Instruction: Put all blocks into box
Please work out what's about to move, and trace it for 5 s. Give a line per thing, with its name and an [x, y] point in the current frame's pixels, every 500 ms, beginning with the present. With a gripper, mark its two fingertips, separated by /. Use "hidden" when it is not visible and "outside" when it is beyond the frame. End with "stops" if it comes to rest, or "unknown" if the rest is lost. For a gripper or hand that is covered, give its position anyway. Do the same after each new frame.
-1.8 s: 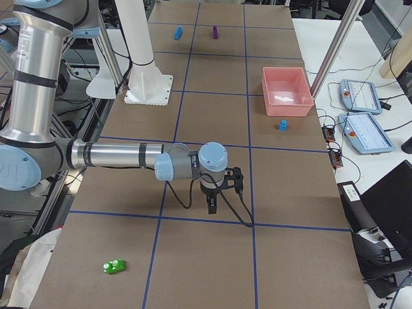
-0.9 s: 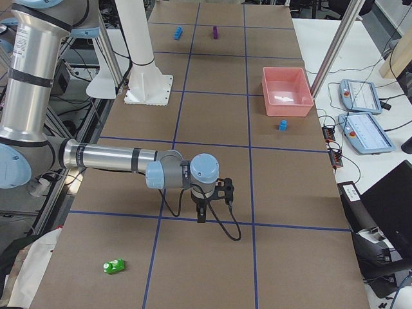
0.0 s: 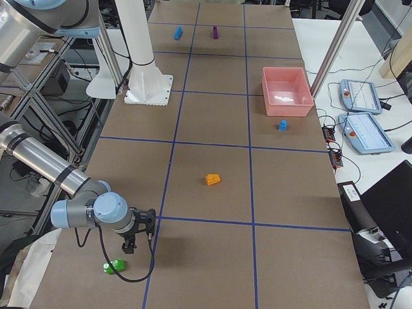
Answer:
green block: [114, 266] [114, 266] [114, 266] [114, 266] [114, 266] [152, 245] [196, 207] [240, 156] [279, 109] [282, 96] [283, 90]
robot's left gripper: outside/[219, 1] outside/[219, 1] outside/[218, 1] outside/[218, 1] outside/[219, 1] outside/[220, 1] [222, 7]/[220, 10] [223, 18]/[218, 22] [228, 21]/[219, 26] [227, 22]/[218, 26] [221, 30]/[211, 32]
robot's right gripper: [139, 222]/[137, 245] [132, 233]/[129, 256] [130, 246]/[128, 270] [123, 252]/[121, 275] [117, 258]/[116, 270] [139, 245]/[139, 254] [207, 209]/[206, 217] [255, 158]/[255, 165] [280, 111]/[279, 117] [285, 88]/[282, 92] [285, 86]/[282, 90]

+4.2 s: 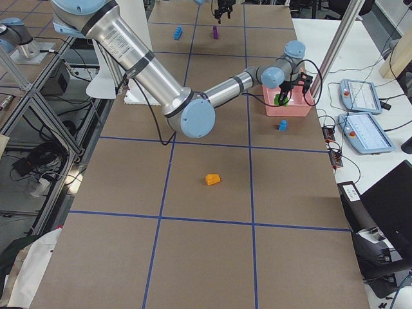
green block: [281, 100] [282, 94] [283, 88] [284, 87] [285, 91] [286, 94] stops
purple block: [215, 32] [215, 32] [215, 32] [221, 34] [231, 37] [242, 41] [262, 48] [276, 60] [278, 74] [279, 87] [279, 87]
robot's left gripper: [228, 21]/[219, 26] [225, 24]/[216, 28] [219, 31]/[210, 34] [218, 33]/[209, 35] [218, 37]/[214, 38] [234, 42]/[232, 43] [257, 49]/[256, 51] [279, 60]/[279, 63] [284, 68]/[284, 72] stops
robot's right gripper: [283, 99]/[281, 103] [286, 86]/[283, 90] [285, 86]/[282, 90] [288, 82]/[284, 88] [296, 86]/[289, 98] [286, 123]/[282, 138] [262, 147]/[262, 164] [240, 158]/[242, 175] [222, 164]/[225, 181] [208, 168]/[212, 184] [206, 172]/[209, 185]

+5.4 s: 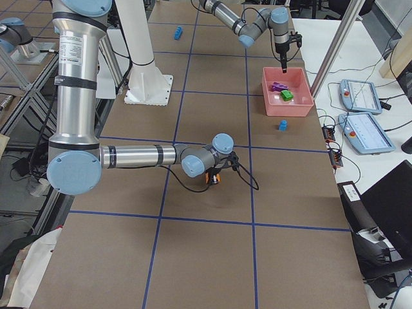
orange block: [213, 179] [229, 161] [245, 143] [267, 118] [288, 93] [283, 95] [279, 98] stops
robot's left gripper: [284, 65]/[285, 74] [285, 65]/[285, 73] [279, 60]/[279, 67] [261, 48]/[257, 56] [239, 35]/[233, 41] [218, 29]/[209, 34] [199, 31]/[188, 32] [190, 30]/[179, 29] [184, 33]/[173, 32] [183, 34]/[173, 33] [180, 35]/[171, 34]
robot's right gripper: [207, 173]/[209, 183] [210, 173]/[211, 179] [245, 138]/[246, 144] [276, 104]/[277, 108] [285, 92]/[284, 96] [282, 90]/[281, 95] [283, 86]/[282, 95] [289, 84]/[288, 96] [294, 90]/[294, 103] [294, 101]/[294, 113] [296, 108]/[296, 120]

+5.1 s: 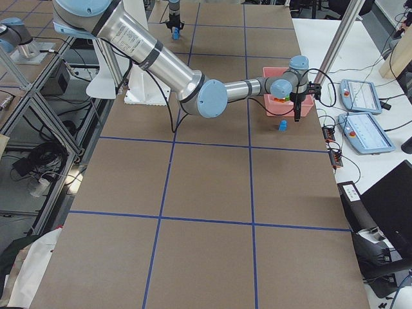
long blue block: [176, 33] [178, 31] [181, 33] [186, 36] [207, 41] [228, 47] [248, 54] [265, 66] [281, 79] [288, 83] [287, 84]
small blue block: [283, 126] [283, 126] [283, 126] [283, 125] [289, 119] [295, 113] [297, 108] [290, 105] [283, 103] stops
robot's left gripper: [179, 35]/[171, 35] [179, 34]/[175, 34] [185, 38]/[181, 38] [187, 39]/[183, 39] [204, 44]/[200, 45] [231, 47]/[228, 49] [258, 62]/[257, 64] [281, 66]/[280, 69] [288, 62]/[289, 67] [275, 55]/[275, 61] [262, 36]/[259, 42]
robot's right gripper: [296, 109]/[297, 121] [293, 113]/[294, 125] [288, 119]/[289, 131] [283, 123]/[284, 134] [281, 127]/[281, 131] [293, 118]/[293, 123] [299, 98]/[298, 103] [287, 93]/[286, 97] [288, 85]/[285, 96] [294, 94]/[291, 108] [275, 128]/[275, 144]

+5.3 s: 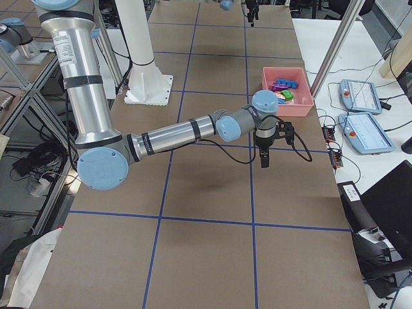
robot's left gripper: [257, 25]/[253, 32] [249, 5]/[246, 10] [234, 2]/[232, 7] [228, 0]/[227, 5] [229, 0]/[228, 5] outside/[227, 4] outside/[228, 3] stops
robot's right gripper: [264, 146]/[266, 163] [250, 166]/[252, 185] [243, 172]/[244, 193] [238, 175]/[239, 196] [231, 181]/[234, 203] [228, 183]/[230, 205] [220, 186]/[221, 207] [222, 183]/[224, 205] [223, 183]/[224, 205] [222, 191]/[223, 213] [222, 193]/[224, 214]

